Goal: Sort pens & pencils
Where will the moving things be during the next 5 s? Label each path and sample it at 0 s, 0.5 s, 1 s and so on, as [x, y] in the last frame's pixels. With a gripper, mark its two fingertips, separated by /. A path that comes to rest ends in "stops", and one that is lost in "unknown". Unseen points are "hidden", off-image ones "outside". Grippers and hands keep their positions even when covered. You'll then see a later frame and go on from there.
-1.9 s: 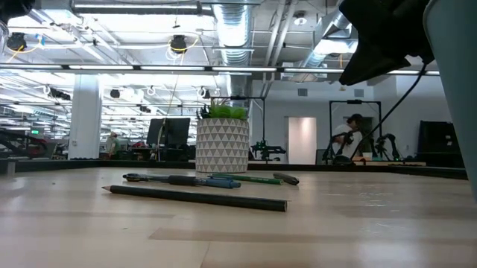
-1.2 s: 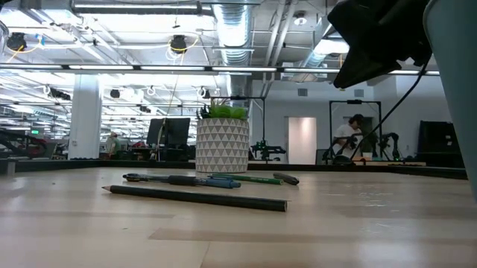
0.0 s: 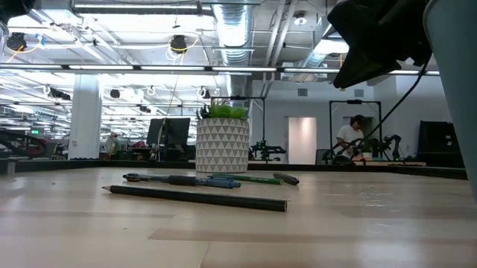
clear pen with black grip: [181, 180] [181, 180] [181, 180] [181, 180] [181, 180] [180, 180] [173, 179] [168, 179] [169, 179] [173, 178] [169, 179]
robot's left gripper: outside outside outside [108, 51]/[102, 47] [137, 124]/[130, 121] [150, 145]/[139, 142] [149, 169]/[135, 167] [164, 174]/[154, 173] [168, 169]/[157, 167] [168, 173]/[160, 172] [166, 171]/[154, 172]

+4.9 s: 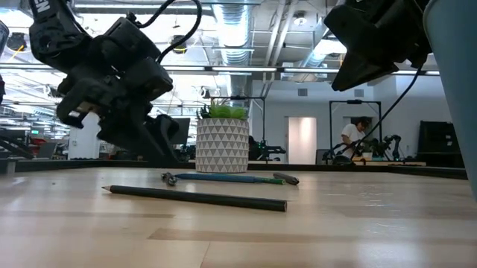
robot's left gripper: [173, 163]/[163, 162] [165, 174]/[154, 174] [171, 167]/[158, 167] [170, 168]/[157, 169] [176, 163]/[163, 165] [179, 160]/[166, 161] [173, 169]/[158, 168] [180, 179]/[166, 178] [188, 184]/[174, 183] [190, 192]/[176, 191] [190, 197]/[176, 195]

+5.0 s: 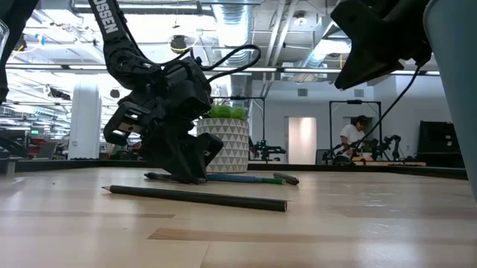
clear pen with black grip: [175, 178] [175, 178] [175, 178] [175, 178] [175, 178] [174, 178] [174, 178] [174, 178] [174, 178] [175, 178] [169, 167]
robot's left gripper: [190, 197]/[176, 195] [189, 198]/[175, 197] [188, 199]/[174, 199] [187, 200]/[174, 200] [186, 201]/[178, 201] [186, 199]/[183, 199] [187, 199]/[185, 199] [188, 198]/[185, 198] [188, 198]/[185, 198] [193, 192]/[191, 193] [196, 178]/[194, 178]

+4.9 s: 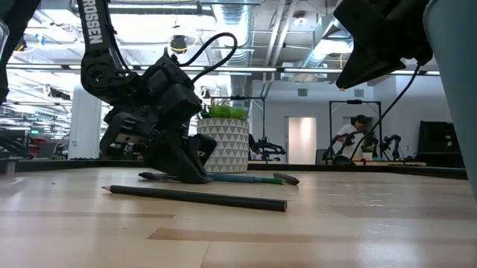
clear pen with black grip: [176, 178] [143, 124] [110, 69] [78, 15] hidden hidden hidden hidden hidden hidden hidden
robot's left gripper: [197, 185]/[195, 185] [200, 133]/[198, 133] [173, 40]/[170, 39] [103, 3]/[99, 0] outside outside outside outside outside outside [15, 54]/outside

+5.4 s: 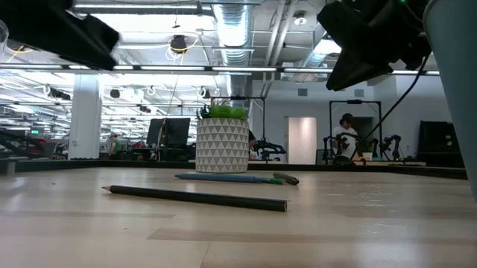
robot's left gripper: [118, 69]/[109, 66] [170, 89]/[165, 86] [203, 141]/[198, 141] [211, 156]/[206, 154] [210, 160]/[207, 159] [206, 165]/[202, 165] [205, 166]/[201, 165] [204, 168]/[200, 168] [214, 187]/[210, 187] [219, 188]/[215, 188] [216, 189]/[212, 189]

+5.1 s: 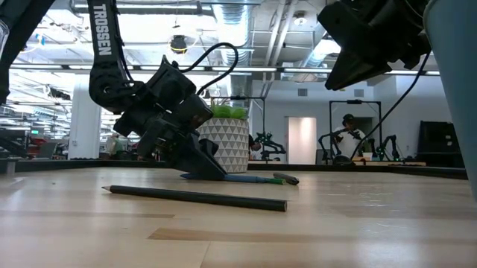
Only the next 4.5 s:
blue pen: [223, 178] [223, 178] [223, 178] [224, 178] [224, 178] [224, 178] [224, 178] [222, 178] [217, 151] [199, 75]
robot's left gripper: [216, 190]/[211, 190] [216, 190]/[211, 190] [215, 191]/[213, 191] [215, 191]/[214, 191] [215, 191]/[214, 191] [215, 191]/[214, 191] [215, 190]/[214, 190] [219, 181]/[218, 181] [223, 154]/[222, 154] [196, 75]/[195, 74]

